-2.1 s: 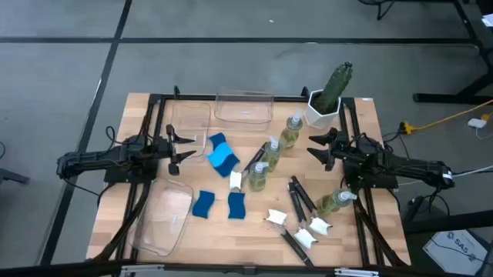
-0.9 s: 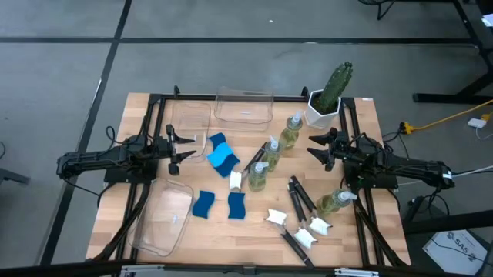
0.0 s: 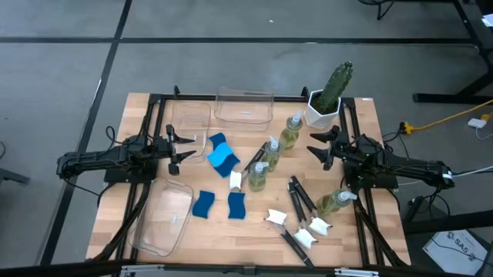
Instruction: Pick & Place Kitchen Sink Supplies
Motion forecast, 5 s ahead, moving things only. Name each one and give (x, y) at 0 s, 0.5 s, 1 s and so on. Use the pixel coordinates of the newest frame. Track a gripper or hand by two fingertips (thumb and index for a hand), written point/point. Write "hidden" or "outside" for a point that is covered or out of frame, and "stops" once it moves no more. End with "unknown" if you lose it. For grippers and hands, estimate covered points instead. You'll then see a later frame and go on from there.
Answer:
yellow soap pump bottle: (290, 133) (290, 133) (290, 133) (290, 133) (290, 133) (290, 133) (290, 133) (289, 125) (278, 111) (263, 97) (258, 93)
robot's right gripper: (306, 148)/(309, 136) (307, 145)/(310, 135) (312, 144)/(313, 132) (302, 137)/(308, 124) (292, 123)/(303, 112) (291, 120)/(303, 110) (295, 116)/(299, 113) (294, 110)/(298, 106) (286, 92)/(290, 87) (264, 74)/(268, 70) (256, 77)/(259, 73)

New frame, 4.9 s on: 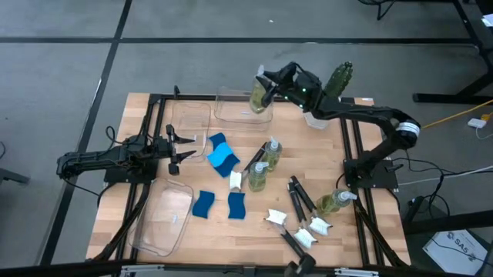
human hand: outside (293, 275)/(298, 272) (299, 273)/(304, 270) (300, 273)/(306, 267) (303, 272)/(308, 266) (307, 272)/(314, 265) (308, 275)/(316, 272) outside outside outside outside
robot's right gripper: (257, 75)/(261, 71) (254, 79)/(258, 75) (262, 82)/(266, 78) (262, 84)/(266, 80) (261, 86)/(267, 79) (264, 82)/(277, 73) (263, 84)/(276, 74) (264, 88)/(277, 77) (260, 108)/(270, 93) (266, 136)/(267, 117) (273, 143)/(273, 125)

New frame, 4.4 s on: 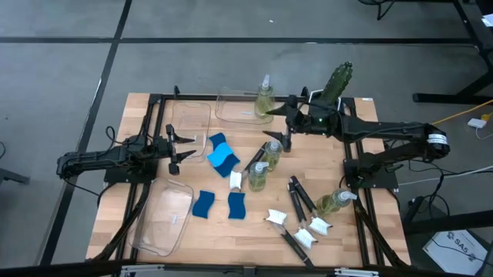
yellow soap pump bottle: (270, 155) (270, 156) (269, 156) (269, 156) (269, 156) (269, 157) (268, 155) (266, 147) (261, 126) (256, 106) (245, 95)
robot's right gripper: (263, 131)/(266, 113) (272, 142)/(273, 125) (274, 148)/(273, 131) (275, 149)/(274, 132) (271, 152)/(272, 135) (266, 152)/(267, 136) (263, 147)/(264, 140) (262, 141)/(263, 137) (262, 112)/(263, 108) (253, 91)/(254, 87) (243, 81)/(245, 78)

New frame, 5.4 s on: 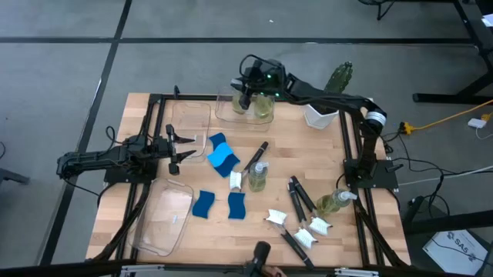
human hand: (262, 272)/(267, 266) (261, 261)/(269, 255) (257, 256)/(267, 250) (260, 252)/(268, 243) (257, 252)/(268, 240) (251, 263)/(258, 252) outside outside outside outside outside
robot's right gripper: (232, 82)/(233, 79) (238, 72)/(239, 70) (234, 77)/(237, 73) (233, 78)/(238, 71) (231, 79)/(239, 66) (224, 81)/(231, 67) (221, 117)/(221, 102) (245, 147)/(242, 135) (264, 165)/(259, 152) (278, 156)/(276, 141) (295, 171)/(298, 156)

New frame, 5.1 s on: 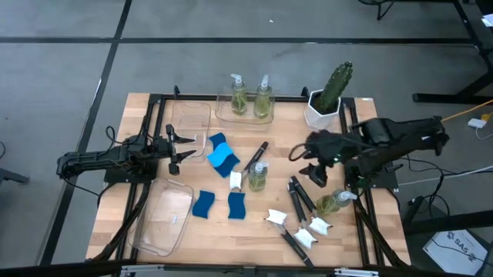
yellow soap pump bottle: (334, 202) (334, 202) (334, 202) (334, 202) (334, 202) (333, 201) (333, 200) (330, 197) (322, 184) (308, 170) (290, 160)
robot's right gripper: (299, 172)/(303, 158) (328, 171)/(338, 164) (334, 177)/(344, 170) (343, 194)/(348, 182) (344, 199)/(344, 183) (340, 205)/(341, 188) (342, 197)/(343, 190) (339, 194)/(340, 189) (329, 180)/(331, 175) (313, 163)/(314, 158) (295, 151)/(296, 146)

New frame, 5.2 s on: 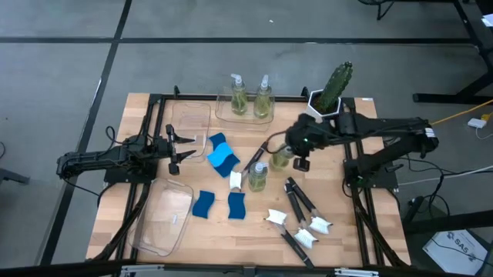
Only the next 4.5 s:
yellow soap pump bottle: (283, 155) (277, 155) (278, 154) (278, 155) (278, 155) (278, 154) (277, 152) (273, 137) (268, 118) (264, 105)
robot's right gripper: (288, 148)/(288, 144) (278, 145)/(279, 137) (279, 143)/(283, 126) (298, 147)/(306, 131) (276, 149)/(284, 134) (276, 145)/(283, 135) (274, 144)/(277, 138) (272, 129)/(275, 123) (273, 102)/(277, 97) (266, 88)/(270, 84)

